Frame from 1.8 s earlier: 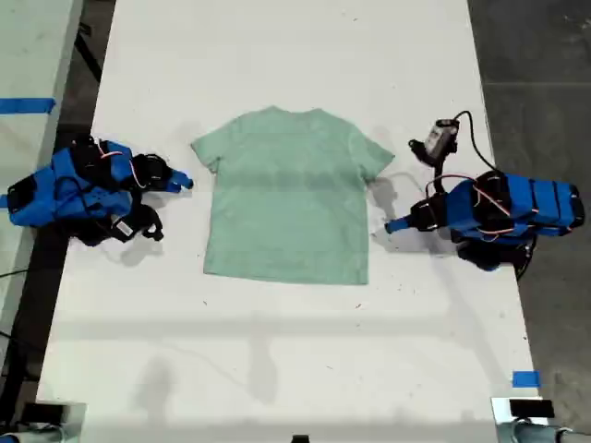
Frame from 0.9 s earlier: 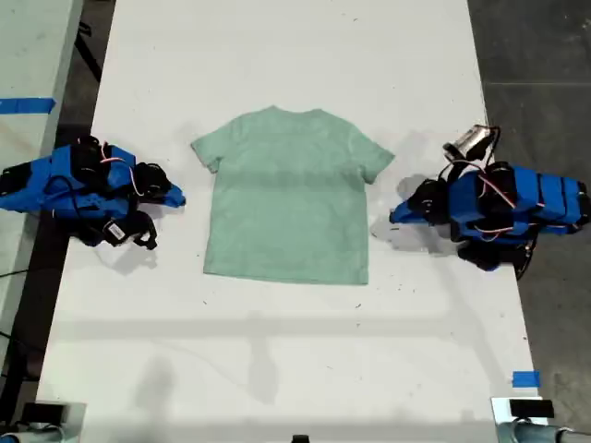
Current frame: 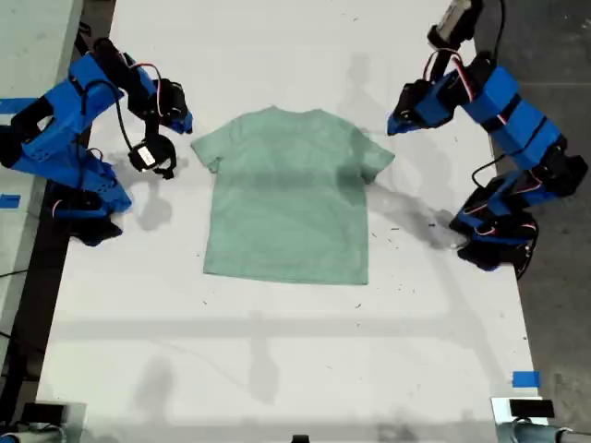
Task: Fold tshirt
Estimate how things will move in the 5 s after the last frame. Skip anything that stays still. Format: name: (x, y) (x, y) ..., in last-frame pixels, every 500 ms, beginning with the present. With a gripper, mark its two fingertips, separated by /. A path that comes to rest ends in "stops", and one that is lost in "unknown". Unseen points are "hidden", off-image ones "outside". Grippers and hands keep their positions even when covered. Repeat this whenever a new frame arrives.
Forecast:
left gripper: (191, 130)/(182, 132) (188, 118)/(179, 120) (190, 119)/(180, 121) (190, 121)/(181, 122) (191, 122)/(181, 123) (192, 121)/(182, 123) (193, 122)/(183, 124) (194, 124)/(184, 126) (223, 125)/(188, 128) (240, 126)/(196, 132) (238, 141)/(205, 145)
right gripper: (388, 132)/(394, 133) (389, 122)/(401, 123) (372, 146)/(404, 150) (377, 151)/(394, 152) (378, 152)/(383, 151) (363, 134)/(369, 133) (317, 147)/(331, 149) (312, 129)/(344, 136) (349, 144)/(377, 150) (363, 151)/(388, 156) (366, 154)/(390, 158)

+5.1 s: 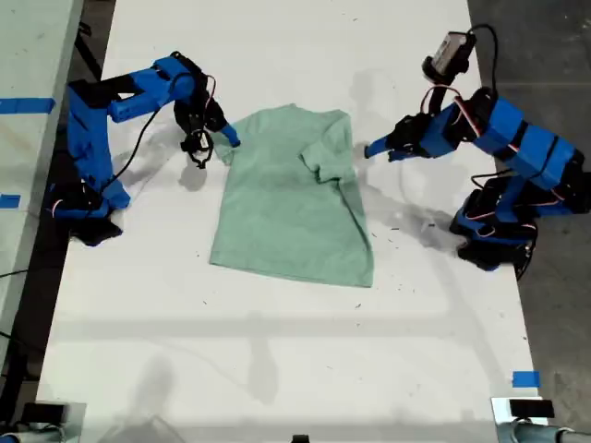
light green t-shirt: (292, 197) (277, 191) (269, 187) (273, 187) stops
left gripper: (236, 145)/(207, 148) (216, 140)/(204, 142) (211, 123)/(206, 124) (246, 124)/(237, 122) (245, 137)/(220, 133) (244, 150)/(204, 143) (217, 193)/(184, 186) (223, 196)/(187, 188) (217, 197)/(183, 190) stops
right gripper: (366, 154)/(390, 159) (368, 159)/(391, 163) (372, 163)/(393, 167) (375, 167)/(395, 171) (374, 172)/(395, 175) (373, 176)/(394, 180) (355, 199)/(380, 197) (331, 229)/(359, 219) (346, 231)/(357, 226) (332, 234)/(343, 231) (299, 238)/(320, 234)

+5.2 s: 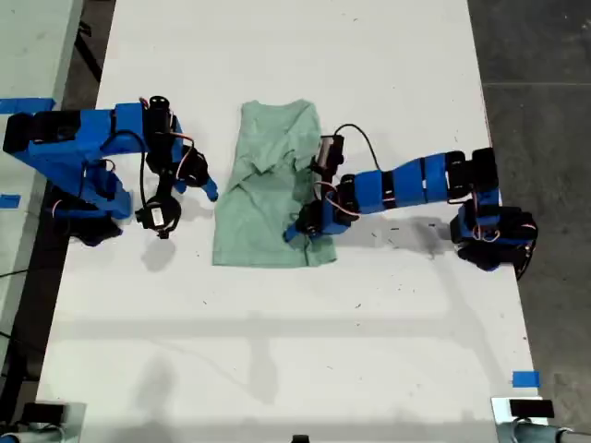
light green t-shirt: (274, 188) (278, 188) (278, 188) (278, 188) (276, 188) (270, 188) (260, 188) (264, 188) stops
left gripper: (214, 199)/(183, 192) (205, 197)/(184, 192) (229, 211)/(193, 204) (233, 219)/(199, 214) (229, 217)/(212, 216) (223, 211)/(215, 210) (215, 204)/(208, 203) (247, 212)/(233, 209) (246, 211)/(217, 205) (210, 202)/(177, 199) (194, 207)/(163, 205)
right gripper: (285, 239)/(311, 235) (281, 231)/(326, 228) (291, 231)/(335, 229) (295, 232)/(339, 229) (296, 234)/(340, 231) (297, 236)/(341, 232) (297, 236)/(342, 232) (298, 236)/(344, 234) (301, 236)/(346, 233) (314, 229)/(359, 229) (326, 223)/(369, 227)

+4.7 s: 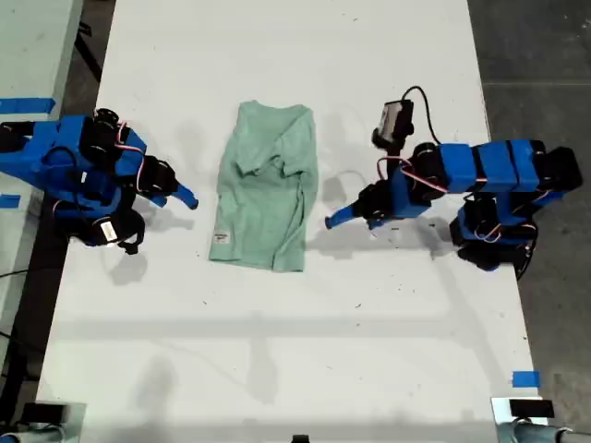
light green t-shirt: (266, 187) (266, 187) (266, 187) (266, 187) (268, 188) (278, 236) (276, 224) (277, 189) (277, 168) stops
left gripper: (195, 206)/(163, 205) (193, 208)/(163, 206) (243, 228)/(212, 221) (245, 240)/(220, 237) (234, 244)/(228, 242) (233, 288)/(228, 284) (244, 265)/(238, 262) (244, 189)/(236, 188) (243, 136)/(221, 135) (222, 153)/(199, 152) (200, 183)/(189, 184)
right gripper: (327, 223)/(370, 227) (326, 223)/(368, 227) (284, 250)/(326, 246) (283, 264)/(311, 258) (307, 262)/(312, 261) (332, 309)/(338, 309) (318, 261)/(323, 263) (317, 186)/(323, 188) (313, 140)/(335, 140) (341, 170)/(367, 169) (376, 210)/(389, 211)

